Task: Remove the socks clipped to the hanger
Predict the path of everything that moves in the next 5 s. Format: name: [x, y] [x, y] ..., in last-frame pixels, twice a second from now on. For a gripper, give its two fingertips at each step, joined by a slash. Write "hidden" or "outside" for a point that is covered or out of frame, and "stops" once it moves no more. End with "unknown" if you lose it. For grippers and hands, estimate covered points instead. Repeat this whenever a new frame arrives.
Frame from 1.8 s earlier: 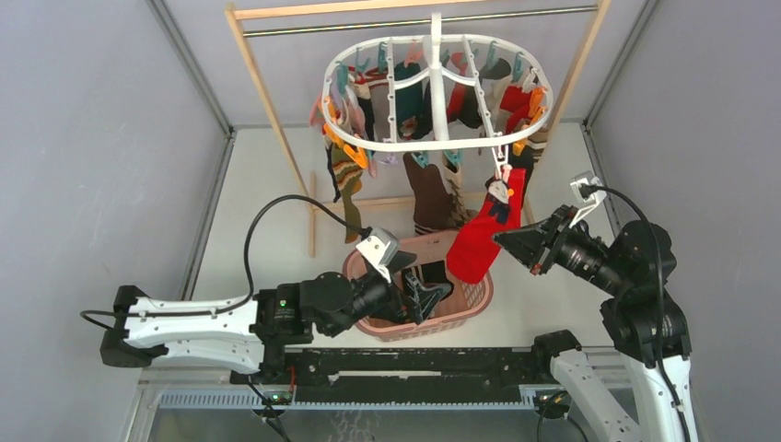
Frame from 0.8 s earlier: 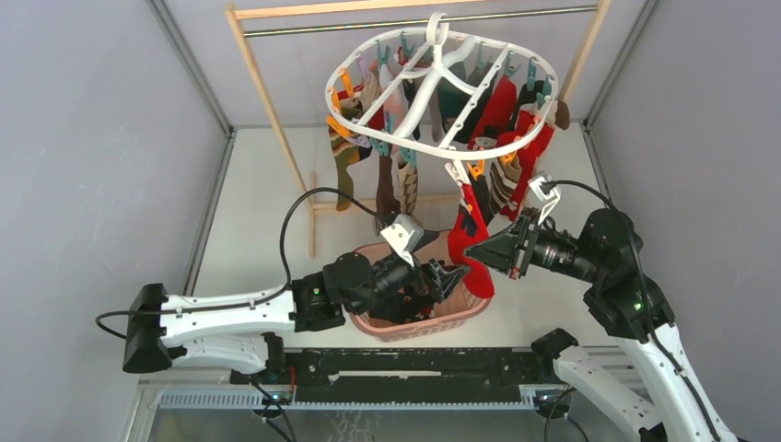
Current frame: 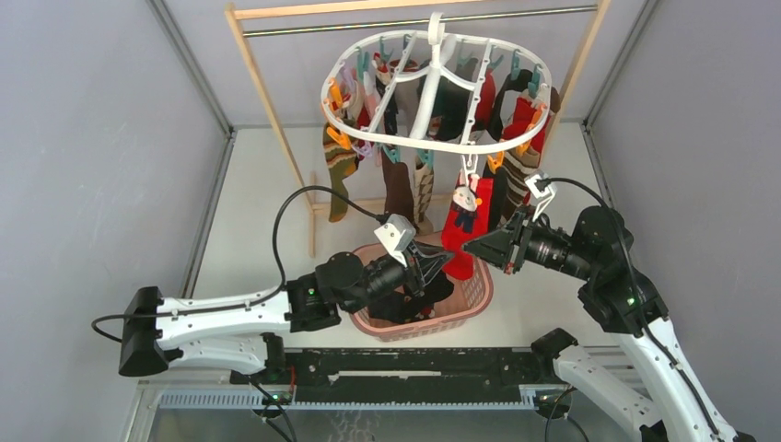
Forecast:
red sock with snowman: [466, 227] [458, 228] [455, 236] [454, 239] [450, 239] [448, 238] [447, 236] [445, 230] [433, 254] [436, 278] [438, 291]
black sock: [497, 198] [494, 198] [481, 208] [478, 210] [476, 210] [476, 208] [476, 205] [477, 198] [475, 200] stops
red and beige sock: [522, 132] [520, 132] [520, 142] [522, 144] [522, 136] [519, 130] [514, 125] [503, 122] [497, 122] [499, 127] [503, 130]
white oval clip hanger: [436, 90] [432, 89] [436, 91] [440, 89] [431, 84] [427, 84] [425, 84] [414, 85] stops
robot's left gripper: [452, 251]/[453, 251] [445, 255]/[445, 255] [449, 258]/[450, 258] [449, 260]/[449, 260] [446, 259]/[446, 260] [439, 254]/[439, 255] [436, 254]/[437, 254] [435, 254]/[435, 254] [426, 266]/[426, 267] [416, 275]/[425, 281] [405, 273]/[423, 285]
robot's right gripper: [462, 244]/[462, 244] [463, 230]/[478, 223] [451, 194]/[470, 185] [431, 182]/[452, 174] [422, 171]/[447, 164] [434, 161]/[458, 157] [440, 157]/[463, 154] [452, 154]/[455, 154] [455, 151]/[458, 151] [448, 158]/[450, 157] [448, 174]/[467, 171]

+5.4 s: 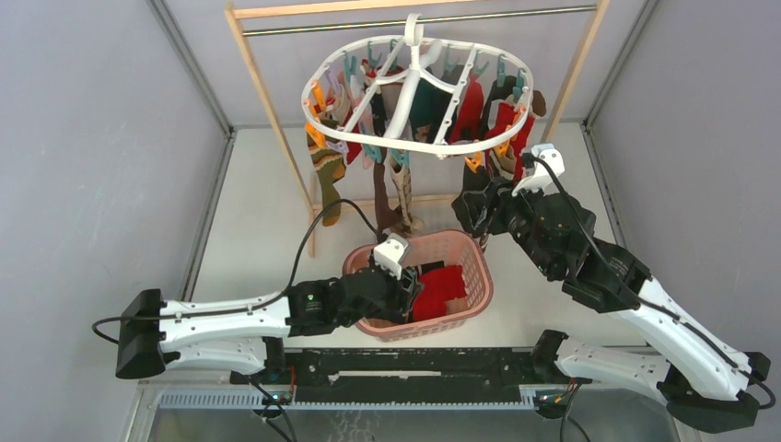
black sock: [470, 201] [468, 201] [470, 202] [468, 209] [466, 217] [468, 220] [469, 220] [464, 226] [459, 226] [459, 222] [460, 219]
robot's left gripper: [404, 273]/[423, 285] [402, 271]/[423, 284] [396, 267]/[427, 287] [395, 264]/[426, 285] [420, 239]/[450, 266] [432, 235]/[463, 264] [440, 231]/[463, 250] [450, 237]/[454, 240] [428, 238]/[456, 268] [437, 240]/[465, 270] [443, 241]/[471, 270]
robot's right gripper: [466, 193]/[486, 190] [471, 196]/[497, 194] [470, 198]/[487, 196] [475, 200]/[475, 200] [465, 214]/[465, 214] [453, 226]/[453, 226] [452, 227]/[452, 227] [452, 227]/[452, 227] [449, 225]/[449, 225] stops

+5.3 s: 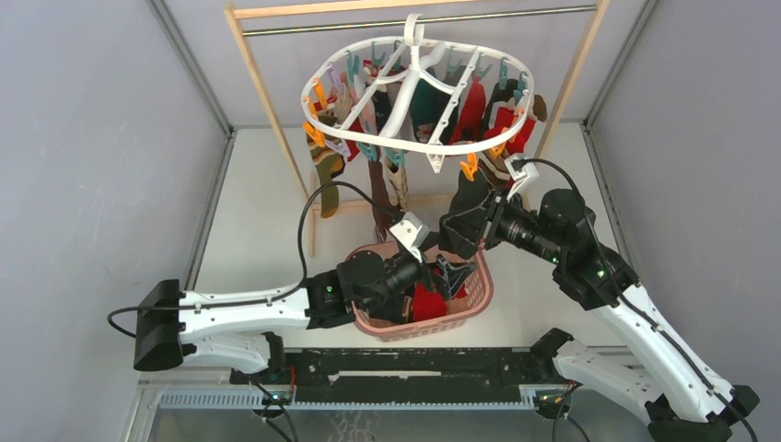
black sock: [461, 217] [457, 219] [453, 222] [448, 224] [443, 227] [442, 227] [441, 227] [440, 225] stops
robot's left gripper: [446, 237]/[475, 264] [439, 227]/[472, 248] [451, 236]/[454, 239] [444, 237]/[444, 237] [440, 240]/[440, 240] [440, 241]/[440, 241] [439, 242]/[439, 242] [439, 242]/[439, 242] [437, 240]/[437, 240] stops
robot's right gripper: [446, 221]/[446, 221] [439, 230]/[439, 230] [442, 229]/[442, 229] [456, 216]/[465, 213] [454, 192]/[476, 182] [434, 178]/[460, 166] [431, 171]/[455, 161] [439, 165]/[452, 159] [441, 162]/[451, 158] [438, 163]/[458, 155] [446, 156]/[470, 148]

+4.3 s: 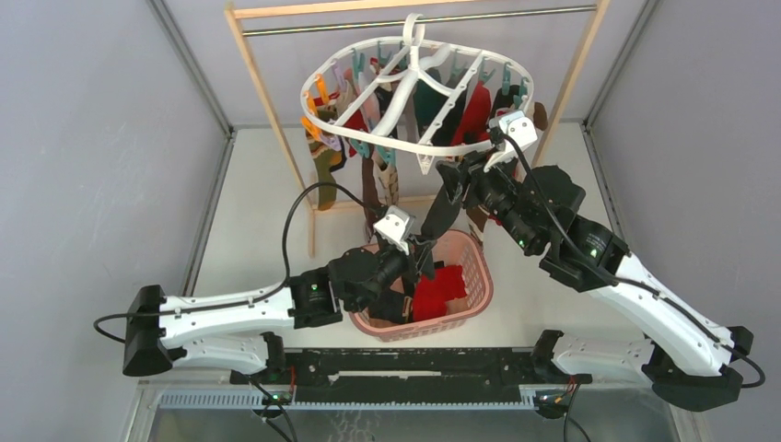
black sock: [437, 223] [438, 221] [439, 221] [428, 239] [418, 275] [409, 289] [397, 297] [393, 300] stops
robot's left gripper: [434, 238]/[434, 238] [432, 238]/[432, 238] [432, 237]/[432, 237] [429, 243]/[429, 243] [414, 265]/[420, 268] [393, 264]/[426, 281] [387, 258]/[421, 274] [385, 258]/[419, 274] [381, 257]/[414, 273] stops
robot's right gripper: [439, 163]/[456, 156] [443, 159]/[467, 151] [455, 153]/[464, 150] [459, 151]/[462, 150] [458, 156]/[462, 155] [452, 161]/[456, 159] [457, 193]/[476, 184] [520, 188]/[543, 188] [523, 178]/[542, 182] [505, 172]/[521, 175] [504, 173]/[508, 174]

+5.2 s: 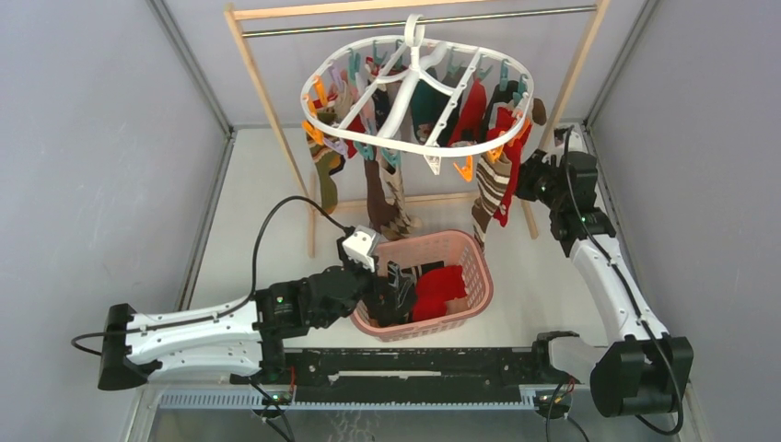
red and beige sock: [511, 145] [516, 148] [512, 163] [488, 179] [434, 183] [425, 191] [439, 195] [441, 197] [437, 200] [433, 202] [432, 203]
white oval clip hanger: [417, 94] [418, 95] [414, 98] [412, 95] [382, 82] [367, 89] [373, 93] [373, 93] [369, 92] stops
robot's left gripper: [379, 258]/[412, 275] [384, 267]/[416, 287] [391, 270]/[423, 292] [386, 268]/[418, 290] [380, 264]/[413, 284] [373, 260]/[406, 279] [384, 261]/[418, 283] [403, 248]/[438, 273] [415, 245]/[449, 271] [431, 256]/[432, 256] [426, 251]/[426, 251]
robot's right gripper: [506, 173]/[506, 173] [516, 179]/[516, 179] [484, 209]/[484, 209] [445, 221]/[445, 221] [405, 202]/[405, 202] [392, 218]/[392, 218] [426, 230]/[426, 230] [434, 246]/[434, 246] [429, 252]/[429, 252] [428, 254]/[428, 254] [426, 253]/[434, 249]

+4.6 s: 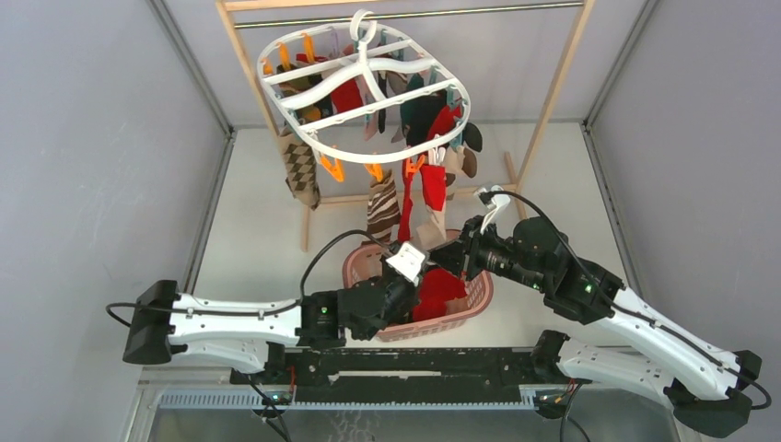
red and beige sock: [432, 203] [431, 204] [431, 205] [431, 203] [431, 202] [432, 201] [431, 202] [429, 215] [426, 247] [426, 248] [427, 260]
robot's left gripper: [431, 255]/[431, 255] [425, 251]/[425, 251] [427, 254]/[427, 254] [429, 256]/[429, 256] [429, 255]/[429, 255] [429, 256]/[429, 256] [427, 260]/[427, 260] [416, 265]/[416, 265] [415, 267]/[415, 267] [414, 278]/[414, 278] [411, 301]/[411, 301]
robot's right gripper: [428, 254]/[428, 254] [428, 248]/[441, 240] [440, 197]/[461, 189] [444, 162]/[465, 159] [436, 149]/[456, 145] [436, 141]/[453, 138] [441, 138]/[449, 137] [438, 139]/[452, 137] [439, 137]/[451, 135] [461, 163]/[481, 161] [485, 159]/[505, 160]

